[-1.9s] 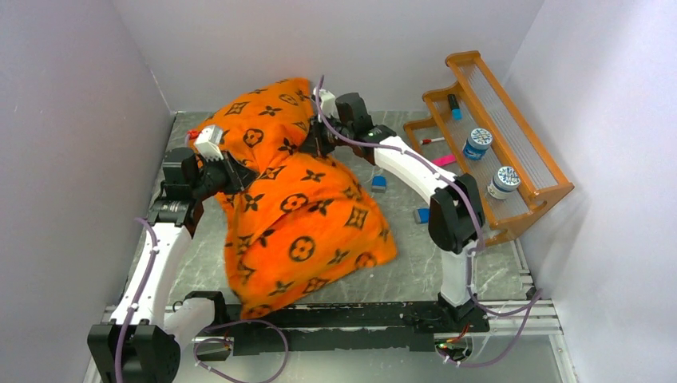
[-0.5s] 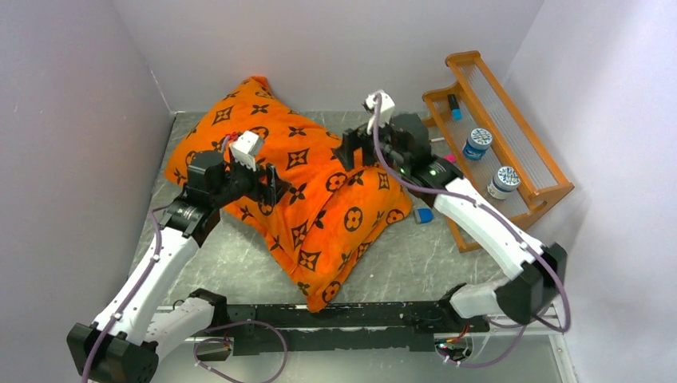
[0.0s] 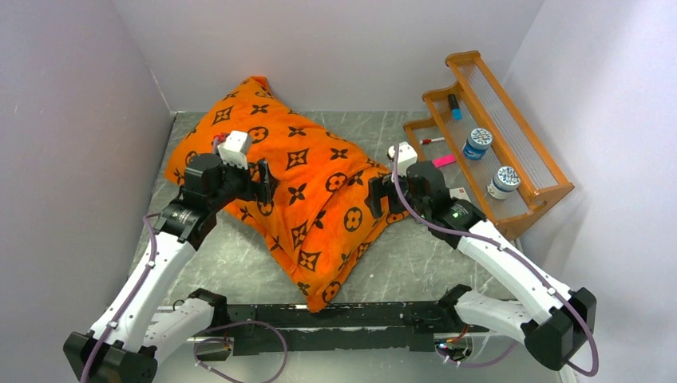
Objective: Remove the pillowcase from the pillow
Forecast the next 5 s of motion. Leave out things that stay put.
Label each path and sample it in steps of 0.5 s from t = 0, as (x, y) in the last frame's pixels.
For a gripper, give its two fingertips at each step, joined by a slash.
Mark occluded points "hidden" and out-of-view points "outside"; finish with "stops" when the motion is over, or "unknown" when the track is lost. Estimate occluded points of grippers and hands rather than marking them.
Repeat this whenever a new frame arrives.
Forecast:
orange patterned pillowcase: (290, 187) (284, 186) (279, 184) (272, 182) (267, 180) stops
robot's left gripper: (251, 174)/(279, 181) (235, 177)/(266, 183) (242, 177)/(271, 186) (258, 175)/(283, 188) (279, 171)/(302, 189) (300, 162)/(323, 186) (288, 152)/(313, 173) (279, 151)/(304, 166) (285, 157)/(300, 165) (288, 160)/(301, 167) (289, 161)/(302, 168)
robot's right gripper: (366, 199)/(394, 188) (345, 222)/(369, 207) (325, 212)/(348, 196) (313, 205)/(335, 189) (329, 190)/(356, 175) (348, 187)/(377, 176) (355, 185)/(385, 174) (333, 186)/(361, 174) (308, 173)/(336, 163) (310, 174)/(327, 169) (340, 182)/(341, 182)

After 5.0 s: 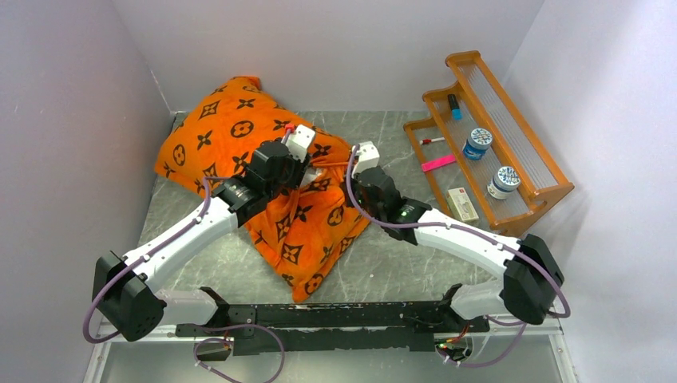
robot's left gripper: (289, 161)/(302, 168) (290, 162)/(303, 168) (293, 163)/(305, 170) (295, 164)/(307, 171) (299, 165)/(309, 171) (305, 169)/(314, 174) (308, 170)/(316, 175) stops
robot's right gripper: (343, 183)/(343, 183) (353, 193)/(353, 193) (324, 172)/(348, 165) (317, 173)/(342, 167) (354, 177)/(362, 176) (366, 194)/(372, 193) (340, 181)/(363, 176) (332, 172)/(358, 169) (327, 174)/(353, 170) (349, 181)/(359, 180) (361, 190)/(363, 189)

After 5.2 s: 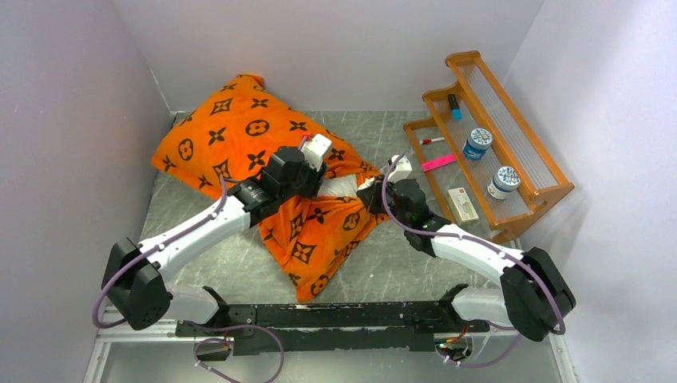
robot's left gripper: (312, 174)/(323, 182) (336, 181)/(348, 189) (335, 196)/(358, 203) (325, 183)/(352, 188) (327, 187)/(343, 191) (332, 190)/(332, 190) (323, 189)/(323, 189) (322, 186)/(324, 187) (341, 176)/(360, 187) (337, 182)/(360, 193) (332, 184)/(354, 192)

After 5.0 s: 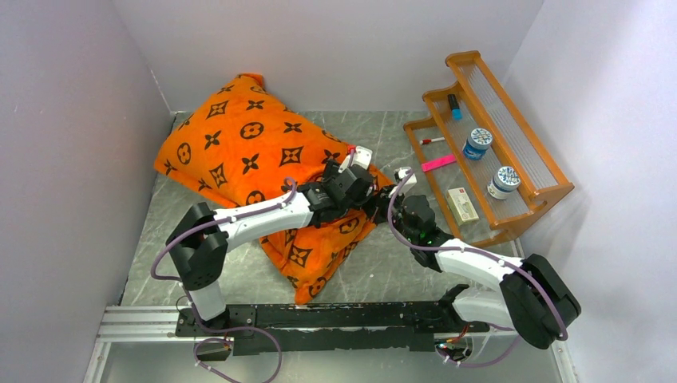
robot's left gripper: (332, 184)/(354, 192) (333, 186)/(353, 194) (341, 191)/(341, 191) (328, 195)/(328, 195) (317, 192)/(317, 192) stops
robot's right gripper: (360, 198)/(360, 198) (362, 200)/(363, 200) (363, 200)/(364, 200) (359, 201)/(359, 201) (360, 200)/(360, 200) (351, 196)/(353, 195) (345, 189)/(354, 186) (345, 179)/(357, 176) (352, 179)/(353, 179) (362, 179)/(362, 179) (359, 182)/(359, 182)

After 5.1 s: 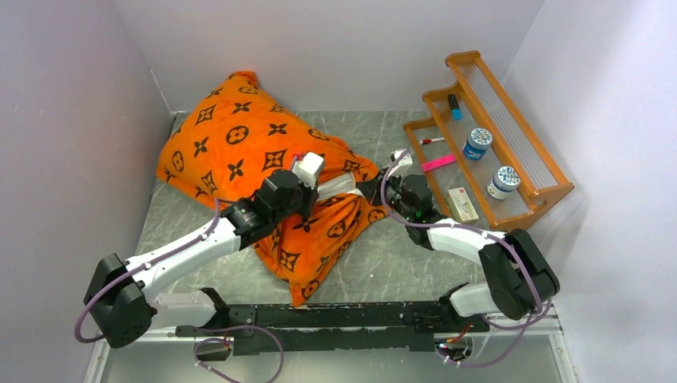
robot's left gripper: (316, 194)/(318, 196) (334, 187)/(349, 199) (340, 177)/(363, 190) (337, 175)/(360, 188) (337, 175)/(359, 185) (341, 181)/(341, 181) (322, 185)/(322, 185) (314, 186)/(314, 186) stops
robot's right gripper: (359, 183)/(359, 183) (365, 182)/(365, 182) (365, 182)/(365, 182) (367, 183)/(368, 183) (365, 186)/(366, 186) (365, 186)/(365, 186) (364, 183)/(364, 183) (362, 183)/(362, 183) (356, 179)/(364, 177) (337, 175)/(359, 167) (339, 173)/(358, 168)

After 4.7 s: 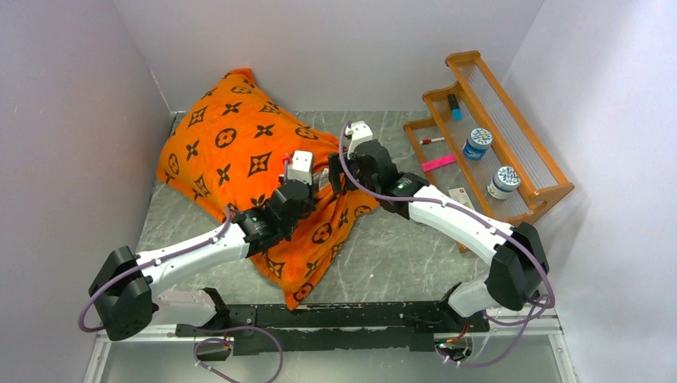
robot's left gripper: (309, 184)/(309, 184) (310, 185)/(310, 185) (310, 187)/(310, 187) (304, 189)/(305, 189) (290, 179)/(308, 183) (312, 176)/(336, 187) (307, 181)/(333, 192) (304, 181)/(329, 191) (313, 187)/(313, 188) (301, 189)/(301, 189) (292, 187)/(292, 187)
robot's right gripper: (330, 175)/(354, 167) (349, 174)/(355, 172) (360, 179)/(363, 178) (344, 184)/(345, 183) (326, 189)/(327, 188) (323, 189)/(324, 188) (322, 189)/(323, 188) (322, 190)/(323, 189) (326, 188)/(327, 187) (337, 187)/(338, 186) (348, 184)/(349, 184)

